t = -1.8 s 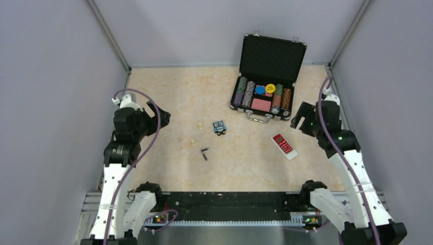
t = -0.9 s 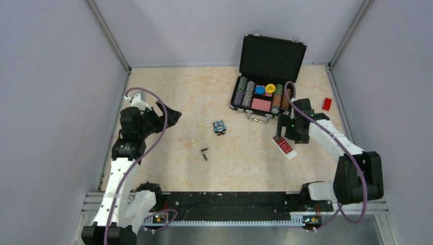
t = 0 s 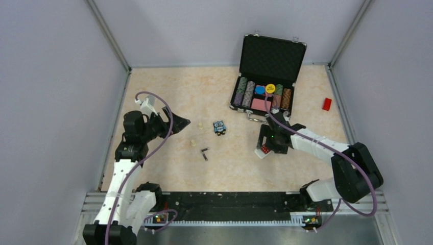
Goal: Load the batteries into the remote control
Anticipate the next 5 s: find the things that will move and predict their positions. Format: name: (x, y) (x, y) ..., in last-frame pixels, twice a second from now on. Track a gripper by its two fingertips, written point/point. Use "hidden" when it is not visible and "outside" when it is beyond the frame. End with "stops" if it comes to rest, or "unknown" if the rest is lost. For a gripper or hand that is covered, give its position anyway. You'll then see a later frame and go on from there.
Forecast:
white remote control with red face: (266, 148) (268, 147) (269, 147) (270, 146) (271, 145) (272, 143) (272, 142) (261, 139) (258, 139) (257, 142) (253, 145)
robot's left gripper: (177, 126)/(189, 121) (198, 137)/(212, 137) (246, 133)/(261, 141) (257, 137)/(271, 146) (260, 138)/(275, 146) (263, 139)/(276, 149) (264, 139)/(274, 147) (250, 139)/(260, 145) (255, 135)/(261, 144) (254, 136)/(260, 146) (256, 134)/(265, 146)
robot's right gripper: (258, 147)/(274, 151) (263, 141)/(279, 146) (284, 136)/(300, 146) (302, 130)/(315, 144) (306, 133)/(319, 147) (307, 133)/(319, 147) (306, 133)/(319, 147) (294, 130)/(307, 142) (263, 131)/(277, 138) (262, 132)/(264, 133) (258, 133)/(259, 133)

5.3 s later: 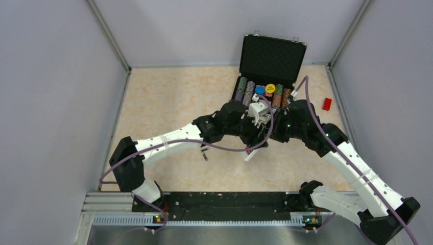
white remote control with red face: (254, 148) (242, 127) (231, 105) (230, 103) (231, 105) (230, 110) (225, 116) (223, 118) (222, 119) (224, 115) (224, 112)
white battery cover: hidden (240, 140) (234, 122) (233, 120) hidden hidden hidden hidden hidden (234, 125) (235, 122)
robot's left gripper: (260, 136)/(267, 144) (236, 105)/(243, 110) (234, 89)/(236, 90) (236, 89)/(237, 89) (235, 92)/(238, 91) (223, 100)/(234, 96) (221, 111)/(231, 108) (222, 115)/(232, 111) (224, 113)/(227, 111) (219, 107)/(221, 106) (220, 106)/(221, 104)
robot's right gripper: (259, 131)/(264, 133) (257, 114)/(265, 123) (234, 113)/(239, 111) (226, 119)/(231, 111) (222, 119)/(227, 115) (225, 123)/(233, 116) (225, 129)/(234, 121) (228, 131)/(236, 122) (226, 135)/(238, 121) (231, 125)/(244, 124) (226, 117)/(230, 122)

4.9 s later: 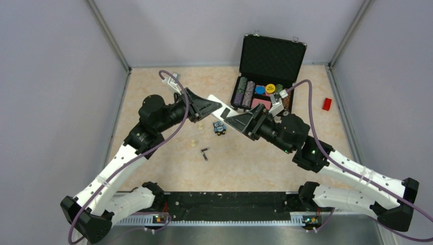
white remote control with red face: (224, 112) (223, 112) (221, 112) (223, 116) (224, 118) (217, 110) (211, 112) (193, 118) (167, 115) (151, 120) (160, 120)
white battery cover: (235, 121) (234, 123) (233, 123) (234, 126) (234, 129) (235, 121) (220, 138) (216, 143) hidden hidden hidden
robot's left gripper: (219, 105)/(220, 104) (219, 106)/(220, 104) (218, 105)/(218, 103) (219, 109)/(219, 106) (218, 111)/(218, 109) (212, 105)/(212, 102) (208, 103)/(209, 101) (194, 115)/(197, 114) (162, 112)/(165, 110) (146, 118)/(149, 116) (145, 117)/(148, 115)
robot's right gripper: (226, 119)/(232, 124) (231, 117)/(233, 121) (230, 115)/(231, 119) (232, 120)/(232, 121) (232, 123)/(233, 124) (231, 122)/(232, 125) (233, 126)/(233, 127) (231, 141)/(237, 142) (205, 152)/(213, 149) (200, 156)/(205, 153) (205, 156)/(205, 155)

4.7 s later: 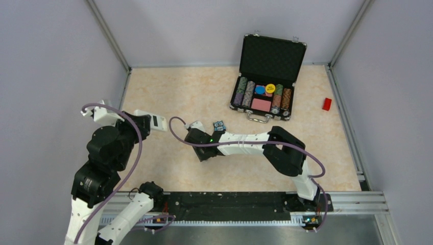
white remote control with red face: (150, 120) (164, 120) (180, 119) (195, 115) (200, 110) (198, 108) (197, 110) (201, 115) stops
small black battery: hidden hidden hidden (237, 118) (229, 105) (219, 102) (213, 105) (215, 111) (213, 114) (212, 114) hidden
robot's left gripper: (145, 117)/(149, 115) (147, 117)/(151, 115) (175, 114)/(178, 114) (191, 108)/(192, 109) (195, 103)/(195, 103) (193, 104)/(192, 103) (191, 105)/(190, 103) (196, 112)/(195, 110) stops
robot's right gripper: (201, 156)/(206, 154) (207, 155)/(208, 155) (230, 141)/(230, 141) (239, 113)/(240, 113) (232, 99)/(233, 99) (215, 101)/(216, 101) (212, 101)/(212, 101) (216, 105)/(217, 105) (213, 109)/(214, 109) stops

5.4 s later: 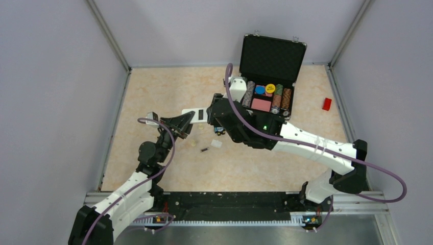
robot's right gripper: (208, 109)/(214, 109) (212, 103)/(226, 105) (211, 103)/(226, 108) (208, 105)/(217, 110) (208, 107)/(217, 113) (209, 104)/(219, 110) (211, 108)/(221, 111) (217, 111)/(224, 113) (215, 112)/(220, 113) (216, 111)/(220, 113) (214, 104)/(225, 108)

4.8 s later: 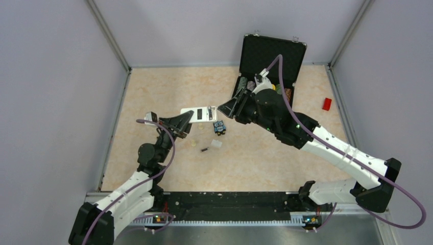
robot's right gripper: (219, 107)/(226, 109) (209, 104)/(219, 108) (208, 103)/(215, 108) (209, 106)/(213, 109) (209, 105)/(213, 108) (209, 105)/(213, 107) (210, 105)/(213, 107) (209, 105)/(213, 106) (209, 105)/(213, 105) (210, 107)/(216, 105) (207, 115)/(216, 110)

